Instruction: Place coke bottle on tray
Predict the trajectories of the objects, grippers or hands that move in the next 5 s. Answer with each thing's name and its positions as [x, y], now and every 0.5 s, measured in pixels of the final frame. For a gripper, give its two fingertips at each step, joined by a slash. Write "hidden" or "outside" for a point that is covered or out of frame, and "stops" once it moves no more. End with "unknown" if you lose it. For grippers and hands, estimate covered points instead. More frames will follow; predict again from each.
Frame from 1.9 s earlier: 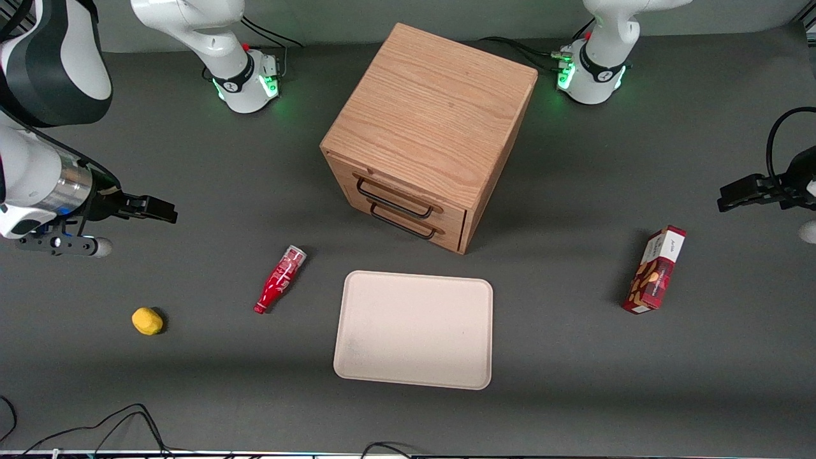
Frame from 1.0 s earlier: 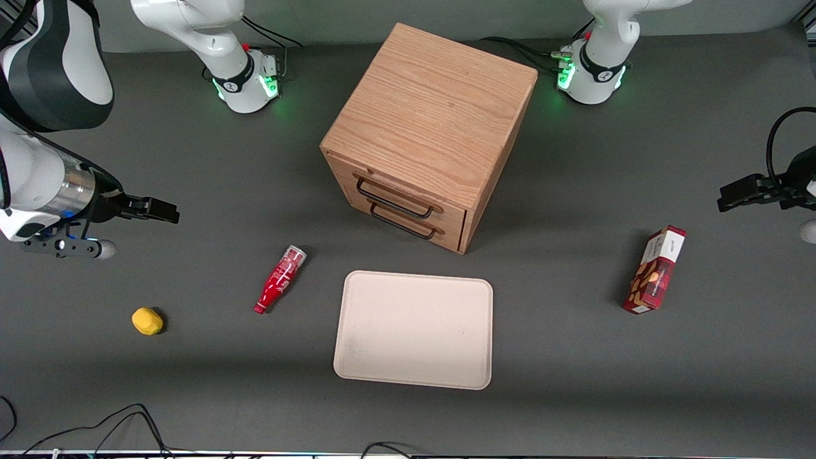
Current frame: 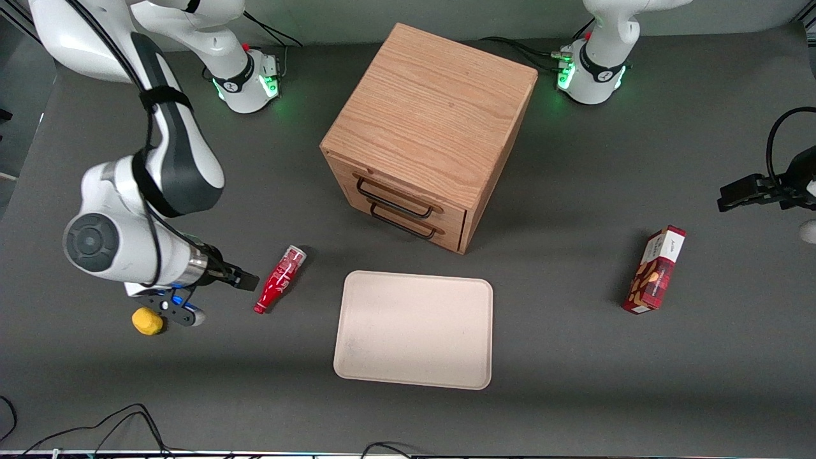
red coke bottle: [281, 278] [281, 278] [281, 278] [281, 278] [283, 279] [285, 281] [285, 283] [266, 279] [233, 267] [198, 253] [240, 280]
gripper: [219, 263]/[254, 280] [253, 268]/[280, 288] [264, 274]/[289, 295] [271, 275]/[295, 295] [272, 275]/[296, 295] [278, 279]/[292, 291] [278, 279]/[292, 291] [262, 279]/[277, 292] [224, 262]/[241, 278] [188, 249]/[209, 265] [226, 276]/[248, 289]

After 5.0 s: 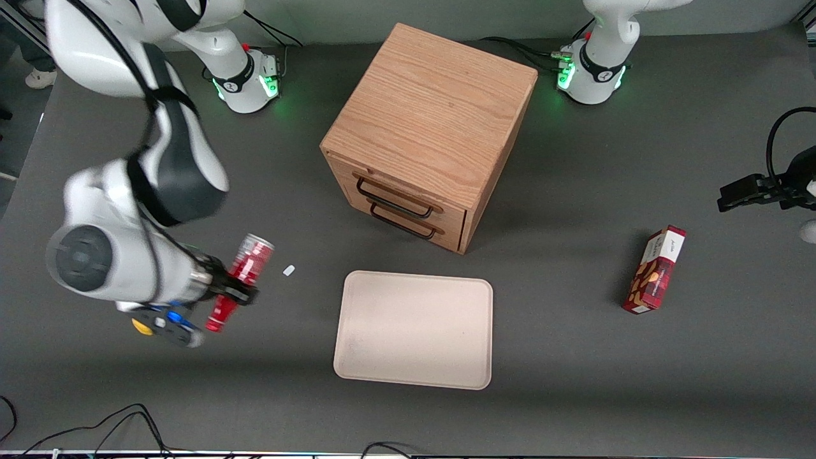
red coke bottle: [241, 280] [310, 306] [341, 319] [344, 322] [348, 324] [354, 326] [356, 326] [357, 326] [362, 327] [369, 328] [376, 329]
gripper: [228, 277]/[250, 289] [312, 314]/[333, 322] [332, 325]/[353, 329] [333, 325]/[353, 328] [333, 325]/[354, 328] [326, 325]/[360, 329] [326, 325]/[360, 329] [326, 325]/[360, 329] [315, 318]/[351, 324] [266, 284]/[304, 292] [167, 229]/[211, 233]

